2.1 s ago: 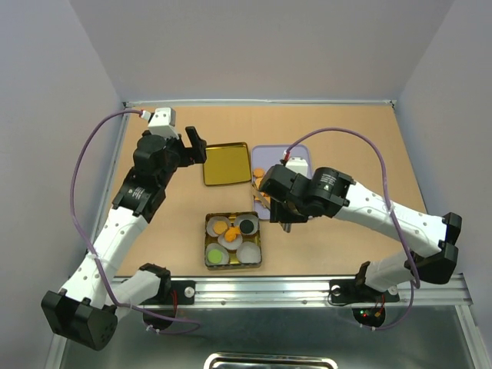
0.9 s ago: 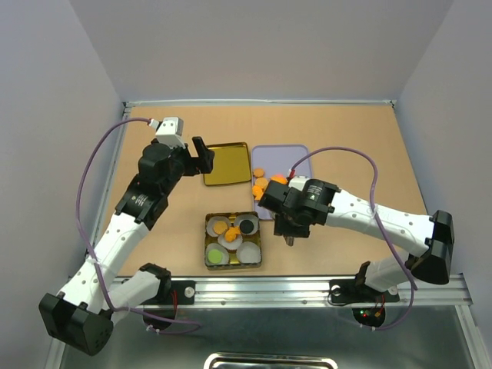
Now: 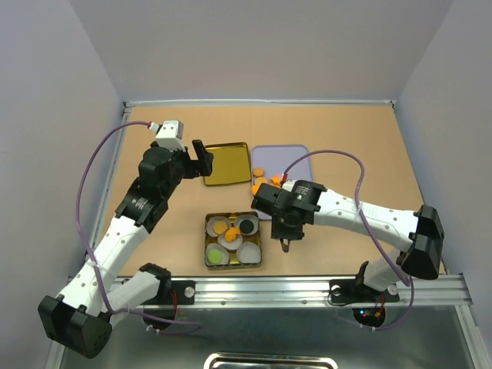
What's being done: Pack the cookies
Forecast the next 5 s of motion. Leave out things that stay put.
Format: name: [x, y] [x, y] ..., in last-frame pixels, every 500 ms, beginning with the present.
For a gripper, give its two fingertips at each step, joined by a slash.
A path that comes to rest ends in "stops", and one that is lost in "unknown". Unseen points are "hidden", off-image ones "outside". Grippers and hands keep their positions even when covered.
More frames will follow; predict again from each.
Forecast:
green round cookie: hidden [266, 196] [249, 218] [251, 250] [247, 250] [247, 253] stops
metal tongs: [280, 228] [271, 208] [268, 227] [271, 257] [268, 258] [266, 258] [261, 231] [277, 192] [338, 160] [341, 183] [342, 195]
robot's left gripper: [185, 154]/[212, 154] [186, 154]/[212, 155] [186, 155]/[213, 155] [187, 155]/[213, 155] [187, 155]/[213, 155] [187, 155]/[213, 155] [189, 154]/[215, 154] [191, 147]/[217, 147] [190, 138]/[217, 138] stops
robot's right gripper: [279, 237]/[289, 237] [273, 218]/[282, 219] [274, 236]/[283, 235] [279, 266]/[288, 264] [274, 268]/[284, 267] [272, 269]/[284, 267] [265, 255]/[279, 253] [277, 173]/[289, 174] [335, 162]/[346, 165] [336, 189]/[346, 193] [333, 207]/[349, 212]

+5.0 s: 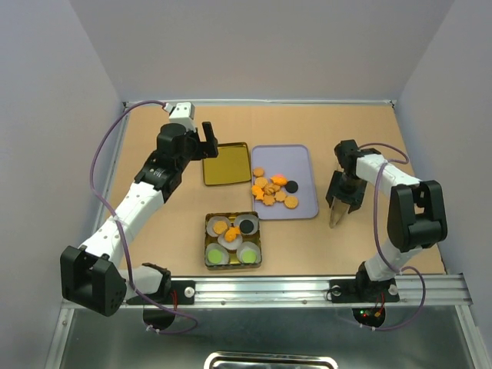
green and gold tin lid: [227, 164] [227, 164] [227, 164] [227, 164] [227, 164] [226, 164] [219, 161] [222, 123] [209, 114] [190, 106] [191, 108]
robot's left gripper: [190, 141]/[216, 140] [184, 145]/[210, 143] [172, 151]/[198, 147] [185, 164]/[207, 160] [191, 176]/[210, 173] [197, 177]/[209, 176] [199, 176]/[199, 176] [197, 138]/[197, 138] [180, 130]/[180, 130] [162, 129]/[162, 129] [160, 129]/[160, 129]
robot's right gripper: [333, 207]/[349, 212] [334, 197]/[351, 202] [301, 159]/[322, 163] [295, 170]/[315, 175] [293, 176]/[312, 180] [293, 179]/[313, 184] [293, 181]/[312, 185] [270, 150]/[288, 154] [251, 101]/[260, 118] [253, 92]/[246, 122] [252, 84]/[242, 113]

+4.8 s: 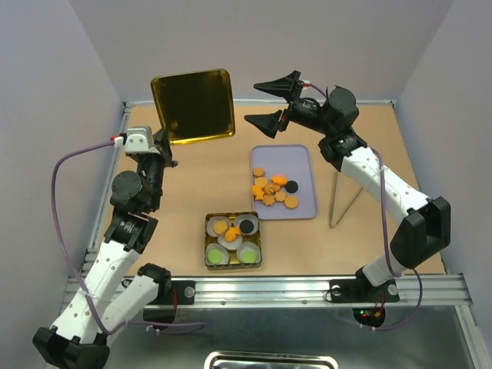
green and gold tin lid: [193, 107] [189, 110] [188, 111] [188, 108] [190, 103] [196, 106] [207, 93] [206, 98] [204, 103] [206, 108] [211, 114]
robot's left gripper: [164, 128]/[164, 128] [156, 130]/[156, 130] [153, 130]/[153, 130] [154, 129]/[154, 129] [157, 126]/[157, 126] [152, 124]/[152, 124] [160, 104]/[160, 104] [150, 98]/[150, 98] [148, 108]/[148, 108] [154, 108]/[154, 108] [160, 110]/[160, 110]
robot's right gripper: [253, 85]/[244, 115] [243, 90]/[235, 120] [232, 105]/[227, 135] [233, 94]/[224, 121] [229, 90]/[218, 116] [220, 92]/[207, 114] [274, 121]/[257, 139] [264, 105]/[250, 127] [247, 90]/[233, 115] [241, 113]/[232, 142] [238, 117]/[233, 140]

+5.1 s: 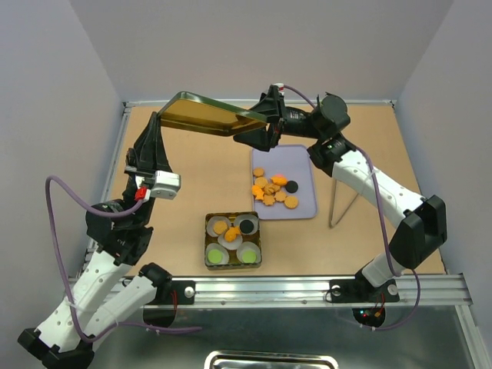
green and gold tin lid: [211, 115] [205, 126] [204, 123] [209, 120] [228, 121] [251, 129] [276, 135] [304, 138] [314, 145] [314, 156] [314, 159]
robot's left gripper: [161, 111]/[161, 111] [159, 110]/[159, 110] [161, 110]/[161, 110] [163, 114]/[168, 116] [178, 130]/[191, 137] [170, 128]/[193, 138] [214, 129]/[233, 139] [210, 167]/[223, 169] [217, 206]/[230, 208] [231, 217]/[244, 220] [233, 215]/[247, 219]
robot's right gripper: [237, 117]/[233, 136] [235, 121]/[234, 129] [235, 113]/[233, 119] [231, 98]/[229, 103] [245, 87]/[245, 87] [263, 97]/[263, 97] [280, 109]/[280, 109] [319, 114]/[319, 114] [330, 121]/[330, 121] [330, 133]/[330, 133] [329, 135]/[329, 135]

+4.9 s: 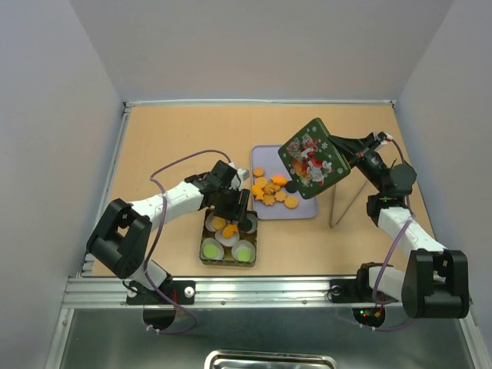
green round cookie: [244, 254] [233, 238] [238, 218] [252, 202] [254, 198] [254, 198] [254, 198] [259, 188] stops
metal tongs: [344, 195] [344, 195] [352, 196] [361, 196] stops
green and gold tin lid: [314, 158] [313, 159] [314, 158] [317, 153] [319, 147] [320, 147] [320, 148] [321, 150] [320, 153] [305, 144] [281, 128]
square cookie tin with paper cups: [229, 238] [227, 219] [236, 200] [248, 185] [249, 181] [249, 181] [249, 181] [248, 174] [244, 178] stops
lavender tray of cookies: [284, 182] [287, 181] [298, 177] [310, 172] stops
robot's left gripper: [233, 218]/[246, 221] [241, 203]/[255, 206] [255, 192]/[267, 195] [269, 167]/[281, 170] [240, 148]/[253, 148] [218, 169]/[232, 171] [223, 172]/[231, 173] [226, 173]/[228, 173] [219, 183]/[224, 183] [210, 165]/[229, 162] [243, 153]/[250, 154]
robot's right gripper: [329, 135]/[329, 135] [327, 136]/[327, 136] [326, 136]/[326, 136] [332, 131]/[332, 131] [335, 122]/[335, 122] [336, 122]/[336, 122] [337, 125]/[337, 125] [336, 128]/[336, 128] [335, 130]/[335, 130] [335, 123]/[335, 123] [294, 101]/[294, 101]

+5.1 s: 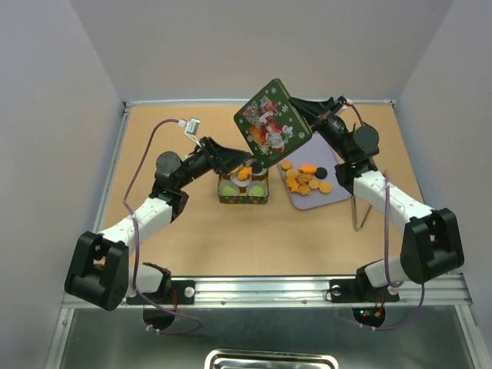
green and gold tin lid: [273, 123] [262, 118] [259, 120] [256, 121] [254, 122] [251, 131] [249, 140] [249, 151] [250, 167] [247, 176] [241, 176]
robot's left gripper: [244, 151]/[250, 153] [243, 147]/[248, 151] [233, 145]/[239, 150] [230, 141]/[236, 145] [234, 136]/[237, 138] [232, 140]/[233, 141] [229, 142]/[229, 142] [230, 152]/[231, 151] [231, 168]/[232, 167] [229, 176]/[230, 175] [225, 173]/[227, 171]
robot's right gripper: [290, 97]/[290, 97] [273, 93]/[273, 93] [274, 92]/[274, 92] [272, 94]/[272, 94] [269, 96]/[269, 96] [279, 111]/[278, 111] [274, 127]/[268, 135] [267, 144]/[265, 152] [265, 167]/[267, 175] [262, 185]/[267, 194] [259, 185]/[263, 193]

